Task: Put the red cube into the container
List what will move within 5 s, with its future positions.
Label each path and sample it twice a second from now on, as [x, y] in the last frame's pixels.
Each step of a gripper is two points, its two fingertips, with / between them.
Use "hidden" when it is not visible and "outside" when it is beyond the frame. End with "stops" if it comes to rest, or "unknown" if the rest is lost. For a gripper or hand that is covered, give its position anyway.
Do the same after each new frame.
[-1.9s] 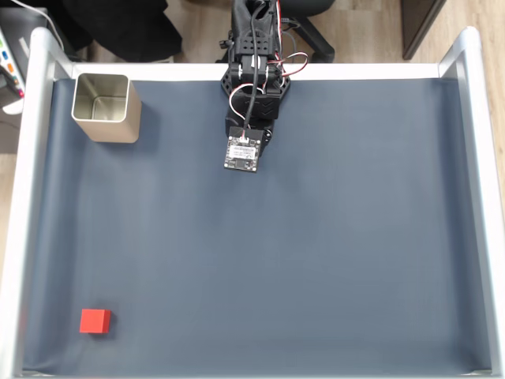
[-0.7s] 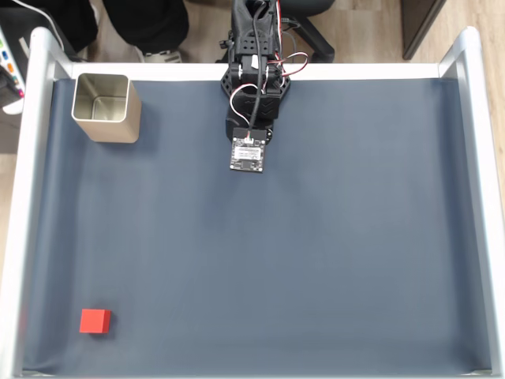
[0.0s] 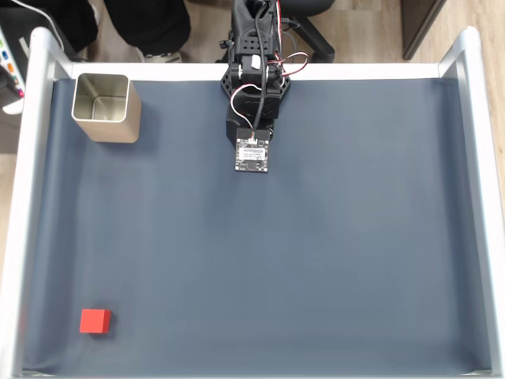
gripper: [247, 158]/[247, 158] [221, 198]/[221, 198] [174, 204]/[174, 204] [129, 231]/[129, 231] [89, 262]/[103, 271] [74, 283]/[106, 303] [66, 298]/[99, 320] [73, 308]/[106, 330] [77, 313]/[110, 334] [73, 317]/[94, 331] [74, 317]/[87, 325]

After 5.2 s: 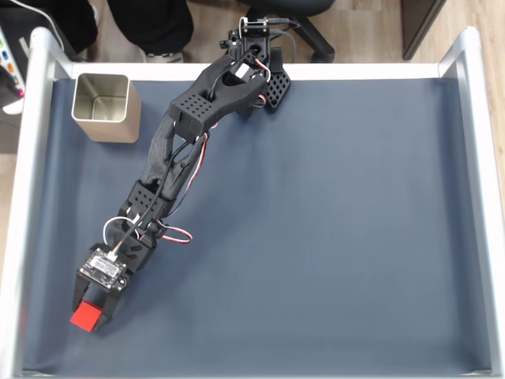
red cube: [86, 316] [110, 302] [118, 248] [90, 148] [92, 107] [97, 97] [97, 95] [101, 98] [108, 105] [115, 112] [118, 115]
gripper: [74, 317]/[87, 325] [99, 305]/[112, 314] [107, 249]/[121, 259] [74, 136]/[83, 150] [82, 99]/[87, 114] [91, 94]/[95, 108] [85, 93]/[89, 107] [88, 92]/[92, 107] [86, 90]/[91, 113] [79, 98]/[80, 103] [156, 193]/[156, 193]

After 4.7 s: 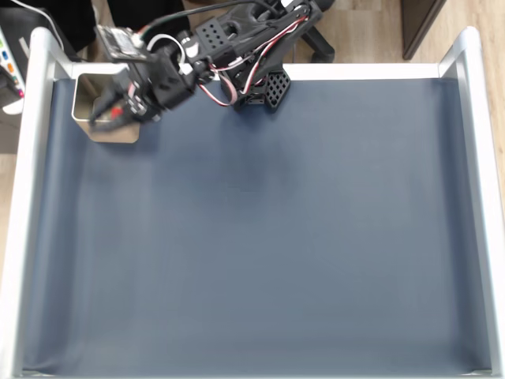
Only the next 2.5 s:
gripper: [88, 131]/[88, 131] [207, 207]/[207, 207] [237, 201]/[237, 201] [242, 177]/[242, 177] [244, 159]/[244, 159] [246, 158]/[246, 158]

